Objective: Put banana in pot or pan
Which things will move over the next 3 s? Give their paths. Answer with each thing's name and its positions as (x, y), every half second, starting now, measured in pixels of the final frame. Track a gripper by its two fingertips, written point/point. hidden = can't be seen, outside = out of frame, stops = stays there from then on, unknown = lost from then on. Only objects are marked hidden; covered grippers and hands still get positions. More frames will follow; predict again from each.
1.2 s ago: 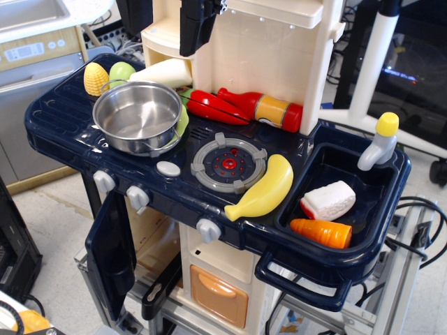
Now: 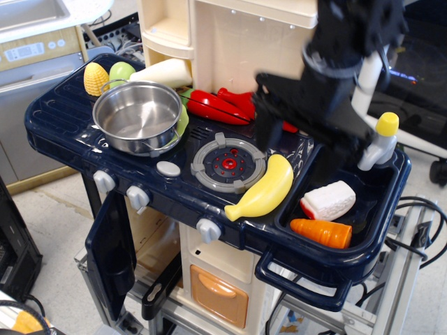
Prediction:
yellow toy banana: (265, 190) (265, 189) (265, 188) (239, 165) (193, 119) (136, 76) (142, 118)
black robot gripper: (264, 148)/(321, 177) (247, 172)/(299, 199) (229, 196)/(277, 221) (215, 177)/(254, 195) (171, 128)/(209, 146) (115, 85)/(151, 102) (107, 81)/(149, 102)

